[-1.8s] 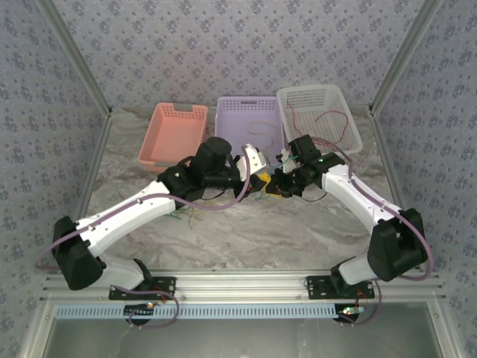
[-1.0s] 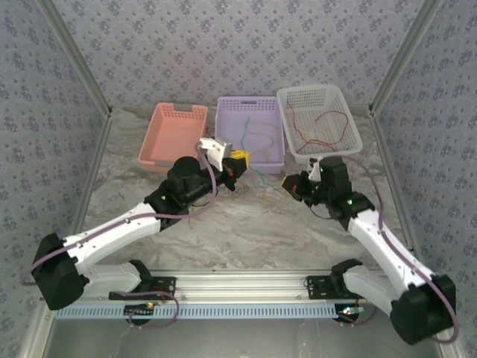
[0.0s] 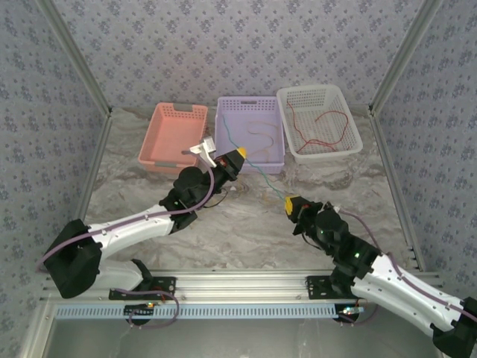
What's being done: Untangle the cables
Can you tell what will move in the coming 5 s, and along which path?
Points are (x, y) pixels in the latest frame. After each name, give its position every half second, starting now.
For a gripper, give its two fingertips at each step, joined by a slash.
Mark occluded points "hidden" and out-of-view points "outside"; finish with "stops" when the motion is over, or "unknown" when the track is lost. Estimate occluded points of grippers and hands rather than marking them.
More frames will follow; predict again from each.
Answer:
green cable: (248, 160) (200, 121) (165, 143) (170, 133) (175, 138) (176, 142) (172, 145) (168, 146) stops
robot's left gripper: (241, 147)/(241, 147) (192, 110)/(192, 110) (151, 121)/(151, 121) (156, 106)/(156, 106) (169, 112)/(169, 112) (171, 126)/(171, 126) (170, 131)/(172, 130) (160, 134)/(170, 130) (176, 165)/(189, 160) (179, 209)/(193, 202) (173, 209)/(187, 202)
robot's right gripper: (288, 199)/(288, 199) (315, 188)/(323, 197) (278, 189)/(293, 188) (271, 186)/(285, 185) (254, 187)/(267, 183) (233, 176)/(246, 169) (233, 176)/(246, 170) (234, 175)/(248, 169) (249, 188)/(262, 187) (266, 196)/(280, 198) (238, 198)/(253, 196)

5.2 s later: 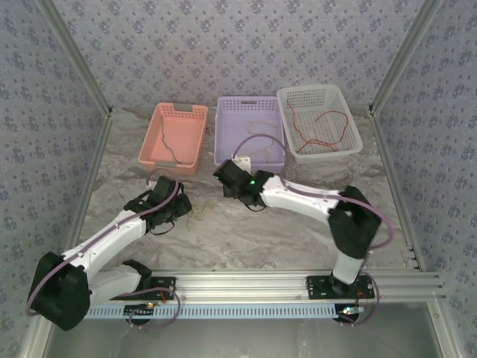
green cable: hidden hidden hidden (180, 203) (184, 199) (185, 195) (187, 195) hidden hidden hidden hidden
yellow cable: (189, 206) (189, 206) (189, 206) (191, 205) (192, 203) (193, 202) (198, 200) (217, 191) (236, 182) (246, 176) (242, 179)
robot's left gripper: (170, 210)/(184, 203) (167, 211)/(182, 203) (168, 212)/(183, 204) (166, 214)/(180, 205) (175, 211)/(179, 208) (176, 206)/(176, 206) (164, 199)/(178, 190) (176, 175)/(192, 169) (224, 176)/(240, 189) (231, 174)/(246, 191) (236, 181)/(236, 181)
robot's right gripper: (231, 185)/(246, 184) (238, 191)/(252, 191) (234, 185)/(248, 185) (241, 181)/(241, 181) (254, 169)/(255, 169) (286, 127)/(287, 127) (291, 116)/(292, 116) (283, 122)/(283, 122) (278, 122)/(279, 122) (272, 124)/(272, 124) (275, 134)/(276, 134)

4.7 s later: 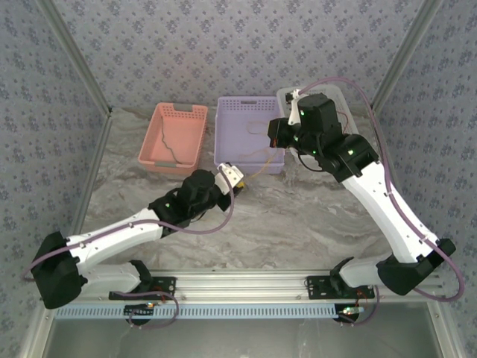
green cable: hidden hidden (202, 191) (192, 195) (192, 195) (190, 195) stops
yellow cable: (250, 173) (237, 183) (226, 198) (218, 219) (216, 215) (212, 213) (208, 211) (219, 195) (238, 170) (252, 145) (246, 129)
robot's left gripper: (237, 177)/(241, 181) (233, 191)/(233, 191) (214, 202)/(214, 202) (209, 209)/(209, 209) (207, 208)/(207, 208) (205, 208)/(205, 208) (204, 208)/(204, 208) (203, 208)/(203, 208) (203, 214)/(203, 214) (226, 210)/(226, 210) (236, 150)/(236, 150)
robot's right gripper: (271, 126)/(272, 126) (276, 134)/(276, 134) (238, 188)/(250, 188) (256, 194)/(272, 197) (237, 212)/(253, 212) (224, 214)/(236, 217) (216, 214)/(225, 217) (221, 211)/(222, 211) (296, 106)/(297, 107) (277, 56)/(277, 56) (262, 65)/(262, 65)

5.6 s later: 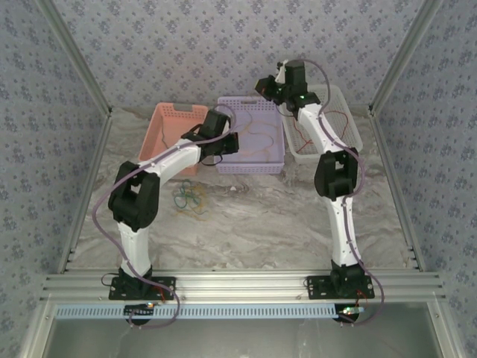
green cable: (188, 198) (188, 198) (188, 198) (188, 198) (188, 197) (187, 195) (187, 191) (185, 187) (183, 185) (183, 177) (184, 168)
yellow cable: (244, 127) (249, 130) (251, 133) stops
yellow cable: (194, 204) (194, 204) (194, 204) (194, 204) (194, 204) (194, 204) (193, 202) (197, 194) (219, 185) (216, 180) (205, 175)
robot's left gripper: (236, 145)/(236, 145) (229, 150)/(238, 149) (221, 137)/(236, 135) (182, 168)/(197, 164) (157, 208)/(165, 200) (170, 205)/(177, 198) (177, 202)/(181, 199) (179, 199)/(179, 199) (176, 198)/(176, 198) (174, 194)/(174, 194) (163, 194)/(163, 194)
robot's right gripper: (255, 86)/(256, 86) (257, 105)/(258, 106) (256, 107)/(265, 112) (253, 111)/(264, 114) (211, 206)/(219, 203) (201, 211)/(211, 207) (200, 212)/(208, 210) (217, 212)/(217, 212) (269, 181)/(269, 181) (316, 172)/(317, 172) (337, 172)/(338, 172)

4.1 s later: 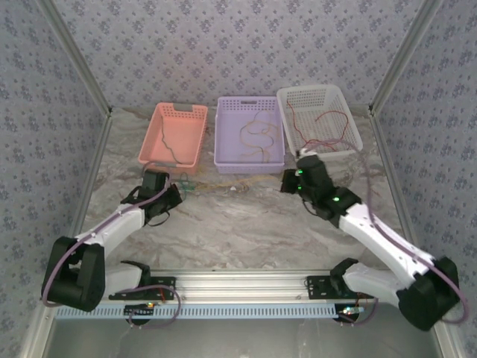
green cable: (183, 184) (183, 175) (184, 166) (187, 158) (195, 154) (204, 149) (206, 146) (205, 143) (205, 142) (206, 142) (197, 129)
yellow cable: (224, 183) (214, 179) (203, 174) (197, 169) (203, 164) (209, 159) (212, 155) (213, 153) (214, 152) (218, 154) (215, 157)
robot's left gripper: (176, 197)/(176, 197) (172, 195)/(172, 195) (163, 191)/(163, 191) (169, 167)/(169, 167) (168, 156)/(168, 156) (186, 157)/(186, 157) (193, 158)/(193, 158) (192, 155)/(192, 155) (189, 148)/(189, 148) (192, 150)/(192, 150) (183, 140)/(183, 140)
robot's right gripper: (286, 174)/(286, 174) (320, 173)/(321, 173) (331, 172)/(331, 173) (288, 192)/(289, 192) (293, 198)/(298, 199) (251, 185)/(262, 181) (211, 181)/(220, 174) (215, 177)/(216, 177) (225, 187)/(238, 177) (220, 168)/(229, 158) (224, 181)/(224, 181)

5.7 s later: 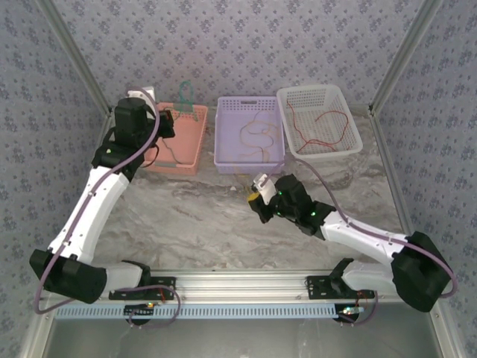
green cable: (183, 101) (185, 108) (203, 127) (216, 140) (220, 143) (222, 144) (224, 146) (227, 146) (232, 145) (251, 154) (264, 141)
yellow cable: (242, 183) (250, 188) (250, 202) (250, 210) stops
robot's left gripper: (168, 114)/(168, 114) (168, 119)/(168, 119) (187, 135)/(187, 135) (199, 150)/(199, 150) (202, 151)/(202, 151) (204, 153)/(204, 153) (207, 155)/(207, 155) (208, 155)/(208, 155) (210, 156)/(210, 156) (235, 181)/(235, 181) (263, 195)/(263, 195)
robot's right gripper: (249, 199)/(249, 199) (262, 199)/(262, 199) (249, 196)/(262, 187) (224, 178)/(239, 165) (232, 154)/(234, 152) (239, 152)/(247, 146) (226, 174)/(238, 161) (233, 156)/(234, 156) (250, 143)/(251, 143) (272, 97)/(273, 97) (277, 92)/(277, 92)

